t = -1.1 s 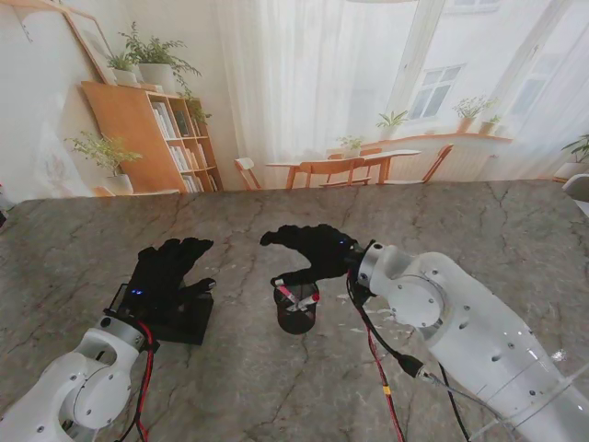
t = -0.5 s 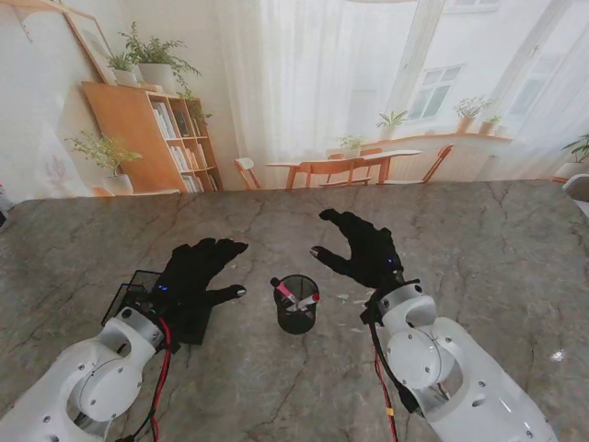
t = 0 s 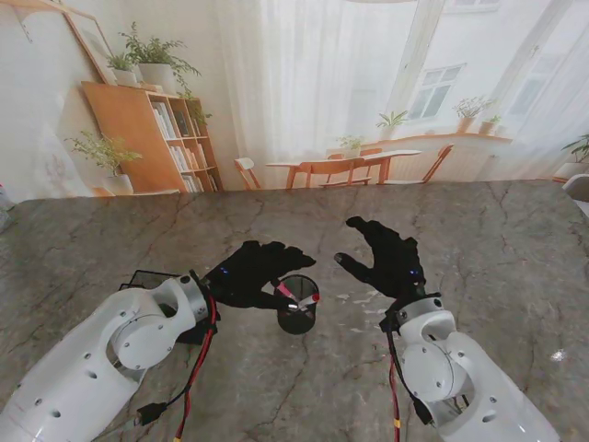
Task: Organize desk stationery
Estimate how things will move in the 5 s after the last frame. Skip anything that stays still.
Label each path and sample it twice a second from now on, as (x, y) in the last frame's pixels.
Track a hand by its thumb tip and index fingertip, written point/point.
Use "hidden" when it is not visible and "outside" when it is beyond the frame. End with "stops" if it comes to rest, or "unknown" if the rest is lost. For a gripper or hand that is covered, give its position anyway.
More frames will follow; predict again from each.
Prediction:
black mesh pen cup with markers: (296, 304) (296, 304) (296, 303) (278, 302) (252, 305) (236, 312) (231, 314) stops
left robot hand: (296, 307)/(314, 262) (303, 323)/(327, 285) (302, 325)/(326, 295) (283, 327)/(306, 298) (254, 332)/(278, 302) (238, 338)/(263, 308) (233, 340)/(262, 308) (235, 337)/(264, 298) (245, 318)/(268, 276) (232, 244)/(232, 204) (187, 246)/(179, 218)
right robot hand: (336, 257)/(347, 222) (361, 255)/(375, 220) (358, 254)/(372, 221) (358, 253)/(372, 221) (358, 253)/(371, 221) (356, 253)/(370, 222) (356, 254)/(369, 223) (356, 254)/(369, 223) (356, 254)/(369, 224) (355, 250)/(362, 222) (371, 243)/(375, 221)

